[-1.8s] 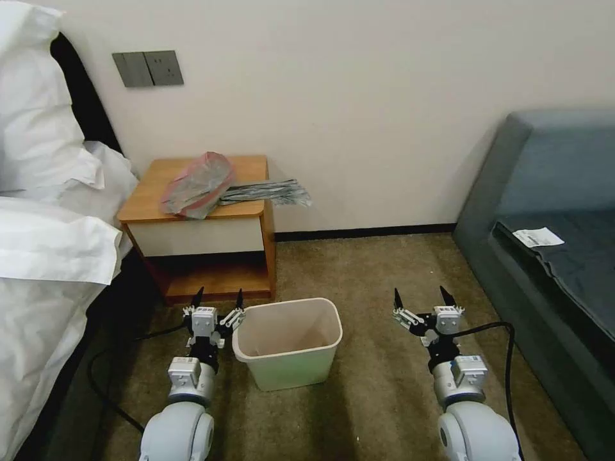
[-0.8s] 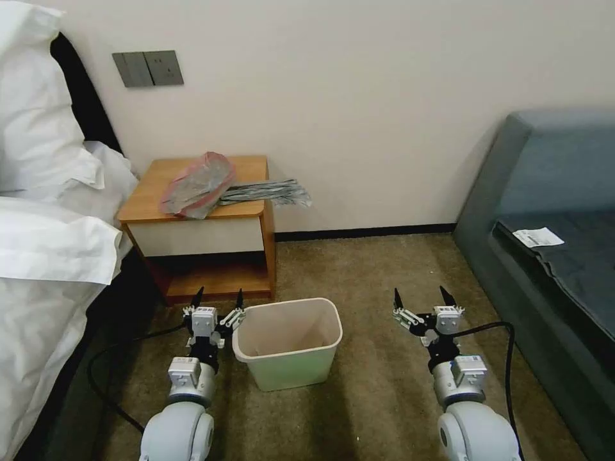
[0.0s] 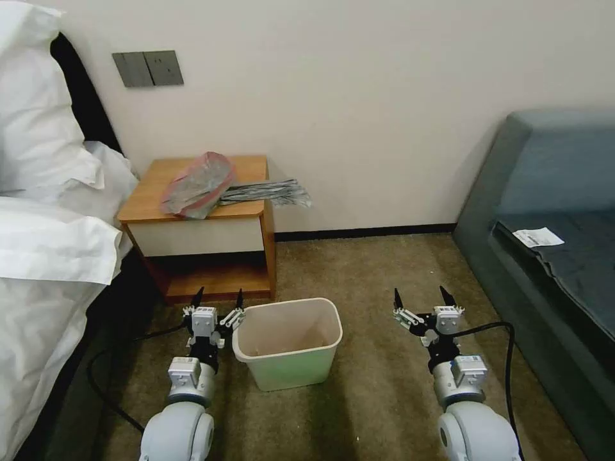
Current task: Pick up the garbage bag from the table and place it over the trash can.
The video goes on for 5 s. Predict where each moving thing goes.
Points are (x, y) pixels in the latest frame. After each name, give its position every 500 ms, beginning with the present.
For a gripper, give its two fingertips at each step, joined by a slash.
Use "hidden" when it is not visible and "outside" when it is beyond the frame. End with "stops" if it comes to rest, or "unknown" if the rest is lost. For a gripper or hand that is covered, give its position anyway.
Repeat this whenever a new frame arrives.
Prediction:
gray garbage bag with red rim: (221, 188) (221, 188) (221, 188) (221, 188) (221, 188) (221, 188) (221, 188) (220, 187) (221, 187) (219, 201) (216, 228)
robot's left gripper: (203, 289)/(241, 290) (194, 279)/(236, 280) (149, 256)/(197, 250) (148, 269)/(197, 261) (151, 271)/(199, 263) (153, 281)/(202, 272) (154, 286)/(203, 277) (153, 287)/(202, 278) (149, 288)/(199, 279) (129, 282)/(179, 266) (50, 254)/(107, 229)
robot's right gripper: (442, 289)/(397, 291) (434, 271)/(389, 275) (415, 218)/(369, 234) (341, 182)/(317, 212) (292, 173)/(287, 204) (283, 169)/(280, 200) (275, 170)/(273, 198) (275, 179)/(274, 189) (274, 182)/(274, 183) (288, 182)/(288, 182) (281, 230)/(281, 230)

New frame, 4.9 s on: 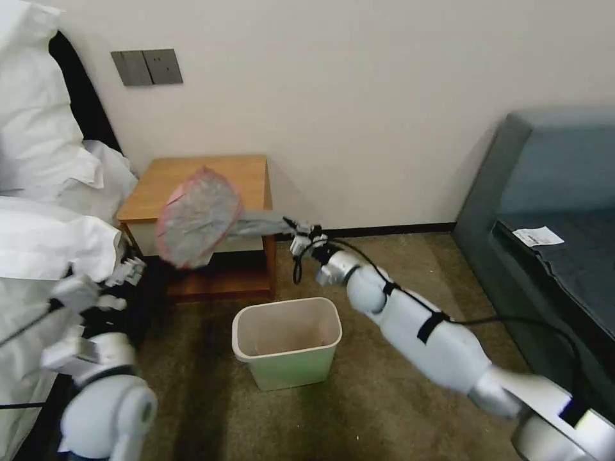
gray garbage bag with red rim: (215, 219) (221, 263) (227, 306) (233, 350) (233, 353) (234, 353) (234, 352) (234, 352) (234, 352) (235, 352) (242, 346)
robot's left gripper: (59, 259)/(115, 234) (58, 257)/(114, 233) (64, 259)/(120, 236) (78, 255)/(134, 233) (88, 254)/(143, 234) (98, 252)/(152, 234) (100, 280)/(153, 259) (77, 298)/(139, 293) (154, 340)/(199, 334) (169, 345)/(209, 337) (189, 342)/(225, 332)
robot's right gripper: (283, 223)/(283, 223) (278, 267)/(278, 267) (298, 299)/(298, 299) (301, 304)/(298, 316) (320, 302)/(314, 336) (336, 291)/(335, 337) (358, 225)/(329, 264) (355, 224)/(322, 255) (361, 225)/(327, 254) (356, 226)/(323, 255) (363, 226)/(329, 253)

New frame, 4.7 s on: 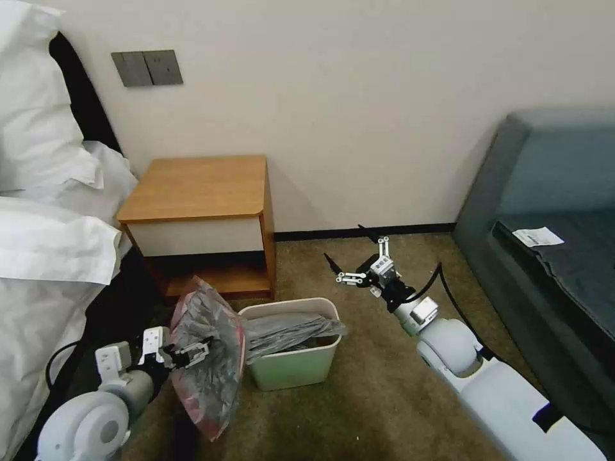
gray garbage bag with red rim: (237, 352) (245, 343) (240, 342) (241, 338) (243, 336) (246, 332) (255, 326) (259, 327) (258, 329) (252, 332) (240, 323)
light green trash can: (287, 343) (287, 343) (287, 343) (287, 343) (288, 343) (288, 344) (287, 344) (286, 346) (284, 347) (280, 343) (270, 324)
robot's left gripper: (173, 345)/(212, 336) (196, 339)/(232, 329) (192, 345)/(229, 333) (182, 346)/(219, 331) (197, 342)/(232, 328) (204, 340)/(239, 329) (217, 334)/(243, 327) (228, 336)/(250, 332) (241, 338)/(244, 337) (238, 341)/(241, 340) (229, 318)/(231, 317)
robot's right gripper: (361, 226)/(327, 254) (363, 226)/(328, 253) (359, 226)/(325, 253) (358, 226)/(324, 253) (355, 228)/(320, 254) (351, 229)/(317, 256) (347, 231)/(312, 259) (346, 231)/(311, 260) (346, 228)/(311, 257) (347, 227)/(312, 255) (332, 211)/(287, 233)

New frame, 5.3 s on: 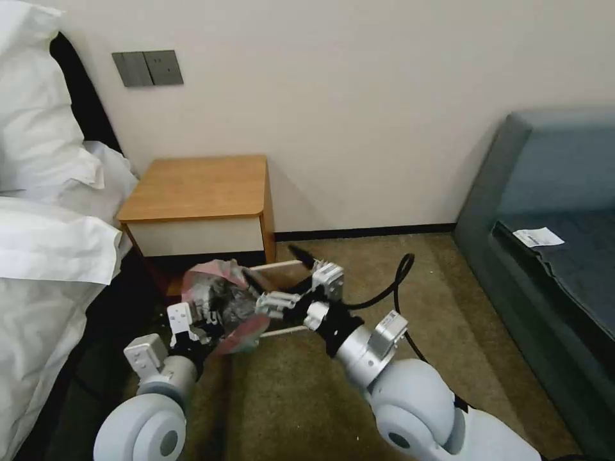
gray garbage bag with red rim: (230, 306) (224, 298) (224, 299) (221, 299) (219, 299) (221, 299) (234, 287) (251, 275) (254, 271) (258, 267) (263, 267)
light green trash can: (260, 302) (264, 286) (265, 286) (264, 287) (263, 288) (260, 290) (257, 295) (255, 292) (255, 290) stops
robot's left gripper: (216, 298)/(218, 297) (207, 286)/(209, 285) (209, 287)/(211, 286) (208, 290)/(210, 289) (208, 288)/(210, 288) (206, 293)/(208, 292) (206, 298)/(208, 297) (205, 292)/(207, 292) (199, 288)/(201, 287) (200, 284)/(203, 284) (205, 282)/(207, 282)
robot's right gripper: (290, 250)/(244, 274) (284, 267)/(244, 298) (284, 260)/(245, 286) (263, 263)/(238, 278) (253, 270)/(248, 273) (251, 257)/(251, 257) (279, 210)/(279, 210) (322, 204)/(322, 205) (335, 208)/(326, 215) (338, 216)/(310, 244) (299, 205)/(280, 257)

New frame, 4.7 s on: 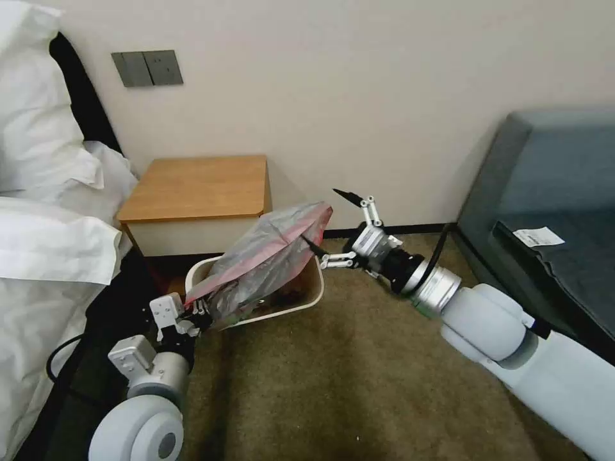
gray garbage bag with red rim: (259, 265) (265, 268) (267, 271) (260, 277) (251, 280) (242, 278) (244, 278) (244, 273) (241, 271) (234, 274) (236, 272)
light green trash can: (254, 287) (259, 286) (262, 288) (262, 296) (262, 305) (258, 302) (256, 297) (254, 292) (249, 291) (248, 285) (248, 283)
robot's left gripper: (201, 286)/(203, 285) (210, 281)/(212, 281) (209, 281)/(211, 280) (209, 286)/(211, 285) (209, 294)/(212, 294) (202, 287)/(204, 287) (195, 283)/(198, 283) stops
robot's right gripper: (331, 192)/(300, 241) (268, 216)/(256, 268) (227, 235)/(221, 291) (217, 225)/(214, 279) (195, 204)/(193, 256) (228, 196)/(224, 245) (273, 191)/(262, 238) (311, 186)/(281, 218) (341, 216)/(303, 230) (334, 226)/(295, 230) (339, 225)/(300, 226)

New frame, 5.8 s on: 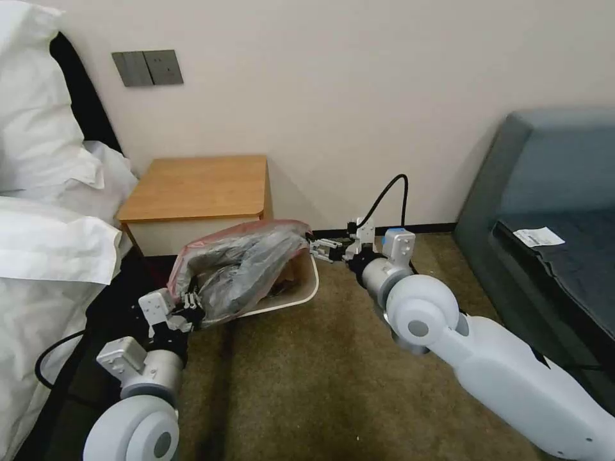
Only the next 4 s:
gray garbage bag with red rim: (238, 269) (239, 268) (240, 268) (239, 265) (238, 265) (237, 264) (244, 265) (255, 265) (267, 264)
light green trash can: (247, 279) (246, 279) (246, 279) (248, 277) (246, 277) (244, 276) (246, 271) (253, 267) (260, 262)
robot's left gripper: (193, 277)/(195, 276) (193, 279)/(195, 278) (196, 283)/(198, 282) (195, 281)/(197, 280) (194, 281)/(196, 280) (193, 280)/(195, 279) (190, 276)/(192, 275) (203, 274)/(205, 272) (219, 278)/(220, 276)
robot's right gripper: (347, 232)/(308, 234) (350, 240)/(311, 242) (340, 220)/(300, 216) (321, 228)/(290, 221) (311, 224)/(300, 222) (304, 223)/(303, 223) (321, 236)/(321, 236) (321, 261)/(321, 261) (329, 262)/(329, 262)

